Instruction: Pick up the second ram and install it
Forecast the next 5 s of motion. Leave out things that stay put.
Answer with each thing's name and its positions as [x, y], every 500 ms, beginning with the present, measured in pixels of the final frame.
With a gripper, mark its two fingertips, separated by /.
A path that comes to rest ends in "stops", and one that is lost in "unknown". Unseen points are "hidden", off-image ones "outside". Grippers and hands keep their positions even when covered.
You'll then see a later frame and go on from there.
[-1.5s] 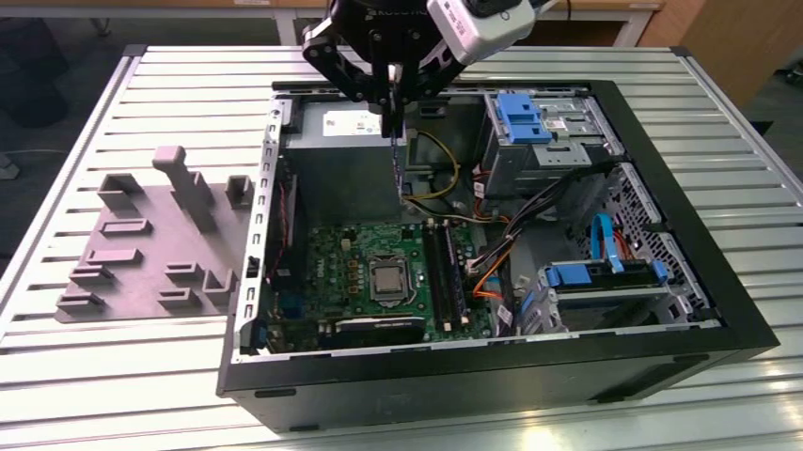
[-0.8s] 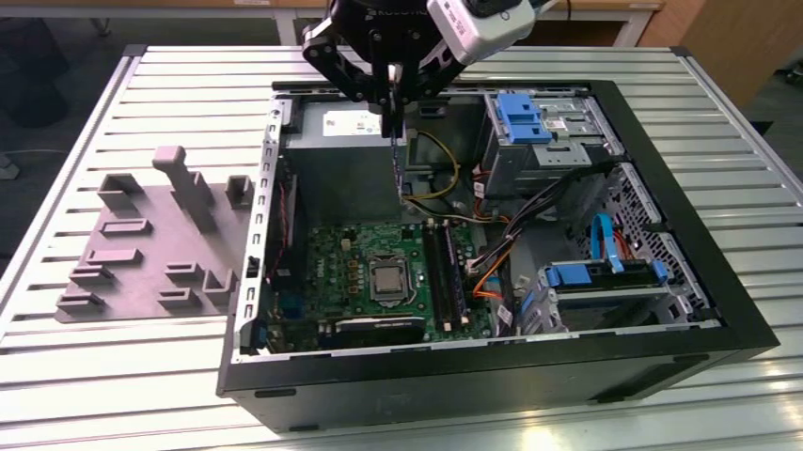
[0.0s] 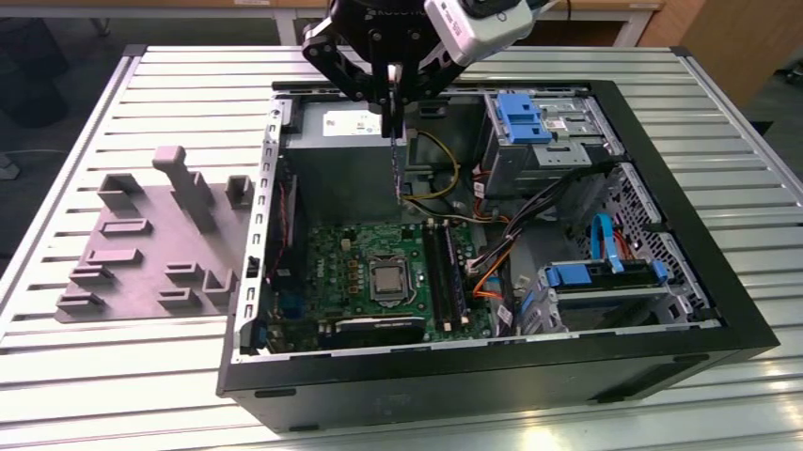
blue RAM stick: [394, 145] [397, 148] [400, 151] [403, 153] [406, 156] [408, 160] [410, 164] stops
gripper: [394, 142]/[389, 143] [394, 142]/[389, 143] [396, 145]/[391, 145] [397, 150]/[392, 151] [406, 154]/[402, 155] [411, 157]/[406, 157] [411, 161]/[407, 161] stops

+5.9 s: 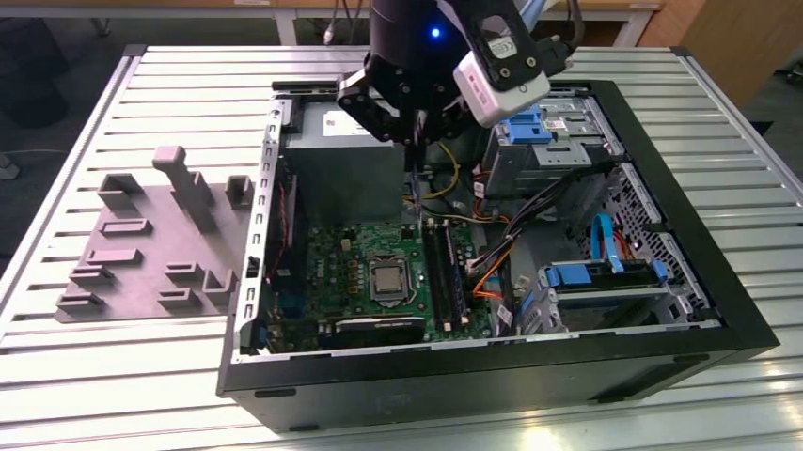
blue RAM stick: [415, 179] [415, 183] [415, 186] [415, 190] [415, 193] [415, 195] [415, 198] [416, 202] [417, 205] [417, 209] [418, 212]
gripper: [417, 176]/[413, 176] [417, 183]/[413, 183] [417, 186]/[413, 186] [417, 186]/[413, 186] [417, 186]/[413, 186] [417, 190]/[413, 190] [418, 196]/[414, 196] [420, 201]/[416, 201] stops

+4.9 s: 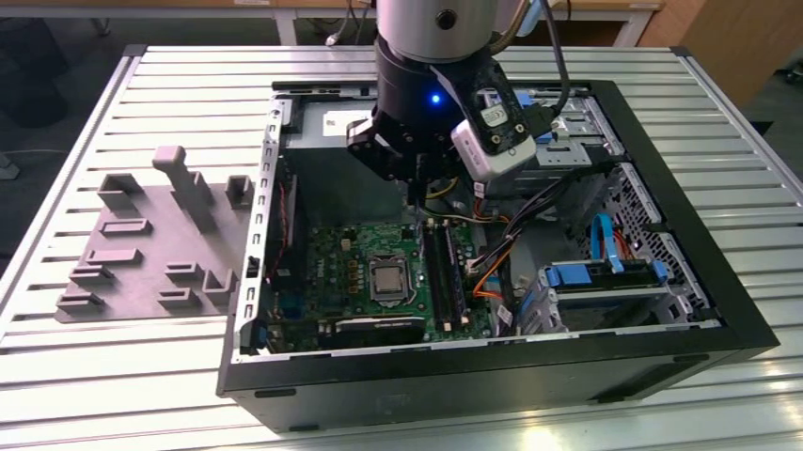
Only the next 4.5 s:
blue RAM stick: [418, 212] [418, 214] [419, 220] [419, 223] [419, 223] [420, 223] [421, 226] [422, 231] [426, 234] [427, 237]
gripper: [420, 207]/[416, 207] [420, 209]/[416, 209] [422, 216]/[418, 216] [422, 218]/[418, 219] [422, 219]/[418, 219] [422, 219]/[418, 219] [423, 221]/[419, 221] [425, 225]/[421, 226] [428, 230]/[424, 230] [430, 232]/[426, 233]

